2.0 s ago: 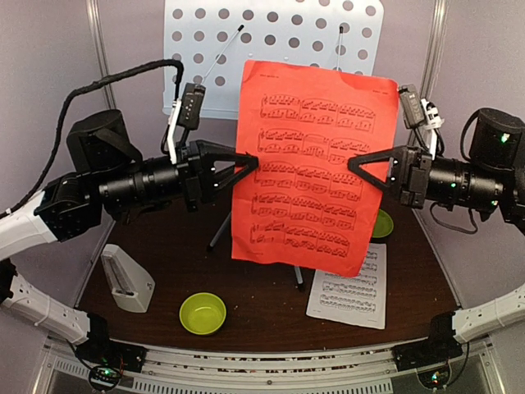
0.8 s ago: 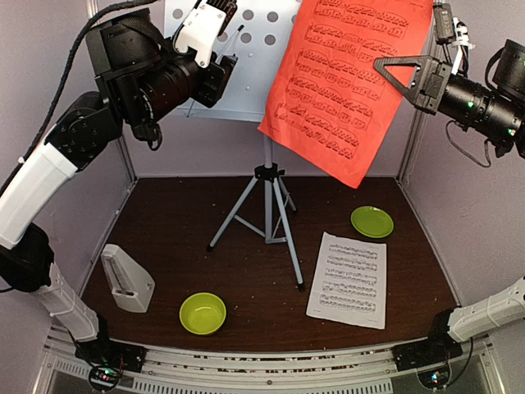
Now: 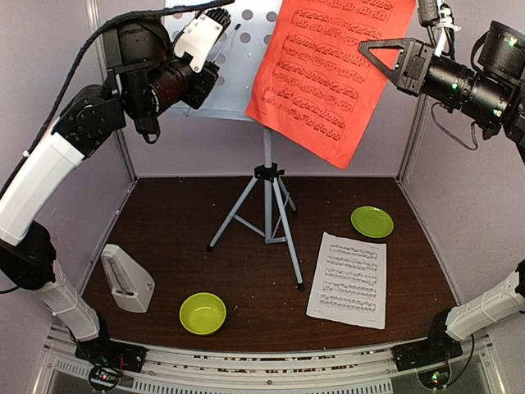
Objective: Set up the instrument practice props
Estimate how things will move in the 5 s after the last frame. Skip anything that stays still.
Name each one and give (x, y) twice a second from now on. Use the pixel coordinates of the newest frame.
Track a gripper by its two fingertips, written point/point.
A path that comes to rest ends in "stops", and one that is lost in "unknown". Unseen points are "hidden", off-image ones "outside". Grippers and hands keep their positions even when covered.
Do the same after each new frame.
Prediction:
red music sheet: (334, 54) (330, 50) (315, 40) (304, 35) (304, 35) (303, 35) (289, 34) (260, 36) (235, 40) (220, 42) (221, 44)
robot's left gripper: (195, 56)/(213, 68) (204, 56)/(206, 58) (202, 58)/(202, 59) (187, 44)/(210, 54) (201, 50)/(222, 60) (210, 60)/(211, 60) (218, 58)/(219, 58) (218, 61)/(219, 61) stops
robot's right gripper: (362, 45)/(362, 45) (359, 41)/(359, 41) (346, 26)/(346, 26) (334, 20)/(334, 20) (335, 20)/(335, 20) (334, 21)/(334, 21) (323, 18)/(323, 18) (291, 20)/(291, 20) (265, 24)/(265, 24) (249, 31)/(258, 25) (242, 33)/(263, 21)

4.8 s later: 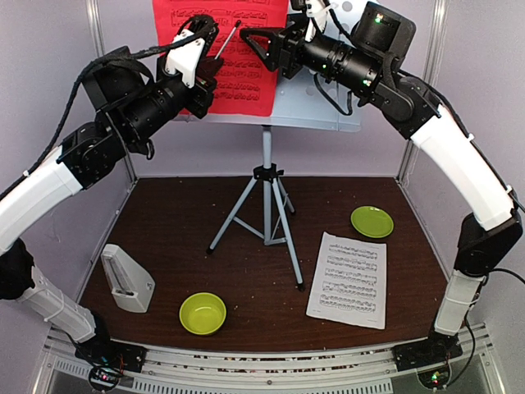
white music sheet: (349, 280) (349, 280) (349, 280) (349, 280) (349, 280) (349, 280) (349, 280) (349, 280) (349, 280) (350, 271) (358, 266)
robot's left gripper: (221, 61)/(222, 62) (216, 59)/(237, 73) (211, 56)/(243, 79) (189, 43)/(224, 63) (231, 91)/(258, 126) (281, 228)/(294, 260) (295, 285)/(297, 313) (300, 307)/(296, 330) (314, 305)/(310, 321) (320, 298)/(320, 299) (323, 285)/(323, 285)
robot's right gripper: (243, 32)/(262, 21) (237, 35)/(272, 17) (247, 28)/(284, 13) outside outside outside/(393, 16) outside/(395, 19) outside/(393, 23) outside/(390, 31) (390, 14)/(386, 49) (380, 58)/(385, 89)

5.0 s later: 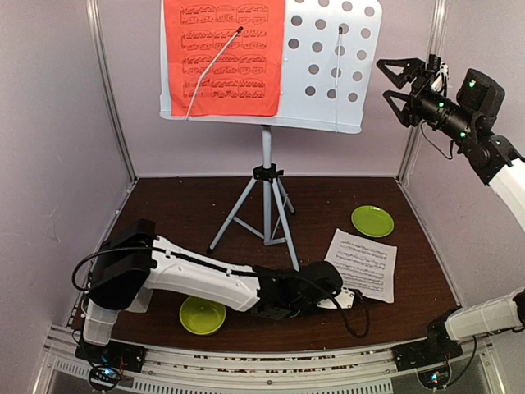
white music sheet: (358, 266) (344, 283) (325, 289) (304, 285) (274, 271) (274, 272) (289, 283) (284, 266) (285, 256) (294, 209) (315, 135)
robot's left gripper: (324, 282)/(324, 282) (301, 288)/(301, 288) (290, 274)/(290, 274) (277, 249)/(277, 249) (274, 214)/(274, 214) (295, 227)/(295, 227) (302, 218)/(302, 218) (302, 220)/(302, 220) (299, 209)/(288, 240) (236, 144)/(254, 196) (227, 145)/(254, 188)
robot's right gripper: (379, 63)/(385, 93) (374, 109)/(388, 131) (359, 151)/(372, 164) (346, 182)/(351, 179) (341, 219)/(336, 198) (344, 231)/(330, 212) (343, 244)/(322, 226) (331, 242)/(328, 240) (331, 237)/(331, 237) (351, 162)/(351, 162) (383, 98)/(383, 98)

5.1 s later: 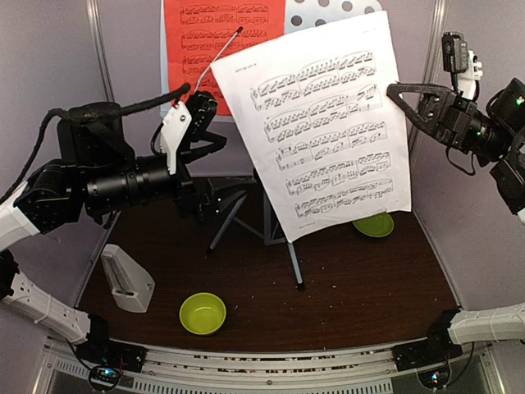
white music sheet: (318, 123) (341, 87) (349, 85) (340, 79) (320, 79) (305, 66) (290, 48) (276, 30) (275, 29) (281, 35) (271, 33)
robot's left gripper: (227, 142)/(254, 184) (268, 113)/(298, 140) (282, 103)/(310, 115) (291, 84)/(305, 89) (285, 64)/(285, 64) (247, 34)/(247, 34) (236, 11)/(236, 11) (245, 18)/(245, 18) (244, 17)/(244, 17) (253, 25)/(253, 25) (238, 23)/(238, 23)
robot's right gripper: (388, 88)/(388, 88) (408, 52)/(408, 52) (415, 46)/(415, 46) (411, 47)/(411, 47) (378, 44)/(378, 44) (364, 33)/(365, 40) (356, 40)/(360, 47) (339, 55)/(344, 62) (335, 61)/(339, 66) stops

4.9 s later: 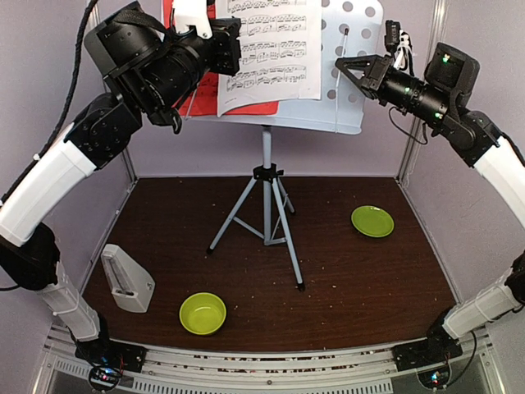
red music sheet: (223, 48) (224, 46) (225, 46) (235, 44) stops
white music sheet: (269, 33) (284, 33) (314, 40) (325, 46) (331, 51) (340, 53) (339, 55) stops
light blue music stand: (268, 124) (270, 124) (271, 124) (279, 124) stops
robot's left gripper: (238, 23)/(238, 23) (252, 21)/(252, 21) (286, 27)/(286, 27) (293, 35)/(294, 35) (298, 42)/(298, 42) (309, 43)/(309, 43) (303, 42)/(314, 46) (283, 36)/(317, 48) (265, 38)/(308, 54) (232, 64)/(273, 80) (173, 127)/(212, 130)
robot's right gripper: (338, 63)/(338, 63) (338, 63)/(338, 64) (337, 64)/(337, 64) (341, 65)/(341, 65) (343, 67)/(343, 67) (343, 67)/(343, 67) (342, 67)/(342, 67) (340, 69)/(345, 69) (345, 69)/(356, 68) (360, 63)/(372, 60) (368, 93)/(379, 86)

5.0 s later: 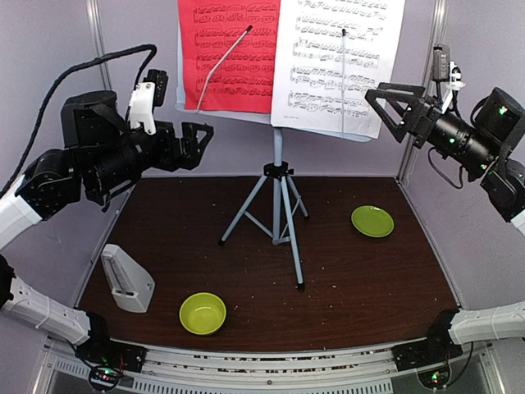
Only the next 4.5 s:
white metronome: (128, 280) (128, 280) (128, 280) (132, 278) (139, 275) (168, 235) (222, 245) (256, 269) (266, 295) (265, 295)
robot's left gripper: (173, 127)/(212, 130) (100, 207)/(136, 194) (88, 260)/(123, 250) (108, 261)/(136, 257) (121, 255)/(140, 253) (146, 215)/(166, 211) (203, 220)/(225, 216) (241, 249)/(264, 245) (247, 275)/(272, 270) (247, 274)/(278, 267)
robot's right gripper: (368, 93)/(379, 86) (369, 118)/(378, 109) (351, 175)/(357, 157) (337, 215)/(344, 193) (323, 185)/(333, 173) (321, 169)/(333, 165) (331, 135)/(343, 143) (346, 93)/(352, 122) (356, 74)/(353, 111) (360, 84)/(358, 119)

